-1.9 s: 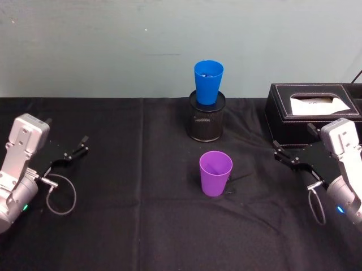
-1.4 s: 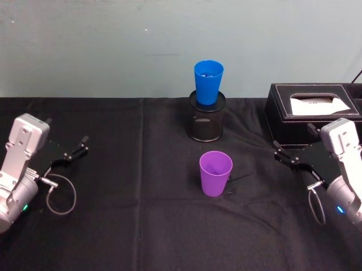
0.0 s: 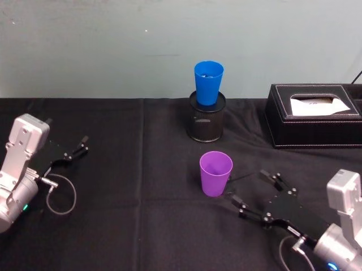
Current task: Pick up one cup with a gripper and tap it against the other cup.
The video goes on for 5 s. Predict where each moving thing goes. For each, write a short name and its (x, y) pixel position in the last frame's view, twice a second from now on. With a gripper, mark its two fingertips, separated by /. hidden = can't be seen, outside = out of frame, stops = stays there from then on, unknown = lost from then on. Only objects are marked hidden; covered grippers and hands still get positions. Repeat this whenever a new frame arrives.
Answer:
purple plastic cup: (215, 173) (215, 173) (215, 173) (215, 173) (214, 173) (216, 148) (221, 119) stops
robot's right gripper: (234, 199)/(260, 174) (217, 187)/(241, 165) (202, 180)/(225, 157) (196, 176)/(219, 153) (199, 173)/(217, 155) (201, 147)/(219, 130) (206, 115)/(225, 100) stops

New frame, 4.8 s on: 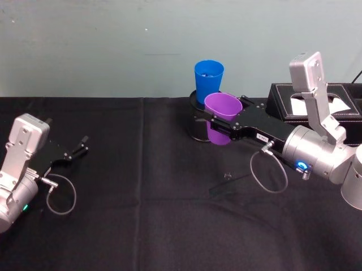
purple plastic cup: (222, 117) (222, 117) (222, 117) (222, 117) (221, 118) (219, 116) (216, 109) (214, 99) (214, 94) (213, 91) (213, 90)
robot's right gripper: (206, 113)/(225, 99) (206, 113)/(225, 99) (206, 113)/(225, 99) (206, 113)/(225, 99) (206, 113)/(225, 99) (202, 118)/(220, 105) (201, 104)/(221, 92) (198, 93)/(218, 82) (198, 85)/(218, 75) (198, 82)/(217, 72) (198, 82)/(217, 72)

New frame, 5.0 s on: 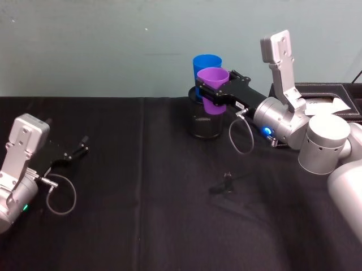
purple plastic cup: (213, 90) (213, 90) (213, 90) (213, 90) (213, 90) (213, 90) (213, 90) (213, 90) (213, 90) (211, 97) (213, 124)
robot's right gripper: (198, 82)/(217, 72) (198, 82)/(217, 72) (198, 82)/(217, 72) (198, 82)/(218, 72) (198, 82)/(218, 72) (198, 82)/(218, 72) (198, 82)/(218, 72) (198, 82)/(218, 72) (198, 82)/(218, 72) (194, 86)/(214, 75) (196, 114)/(217, 101)

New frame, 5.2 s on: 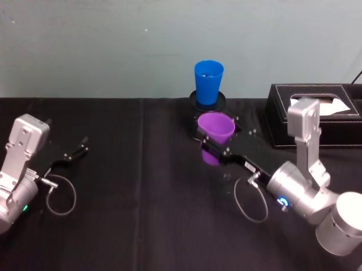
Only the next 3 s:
purple plastic cup: (215, 138) (214, 154) (212, 170) (213, 173) stops
robot's right gripper: (199, 130)/(219, 116) (196, 157)/(216, 142) (196, 167)/(216, 153) (197, 168)/(216, 154) (195, 170)/(219, 153) (193, 165)/(220, 145) (221, 130)/(254, 113)

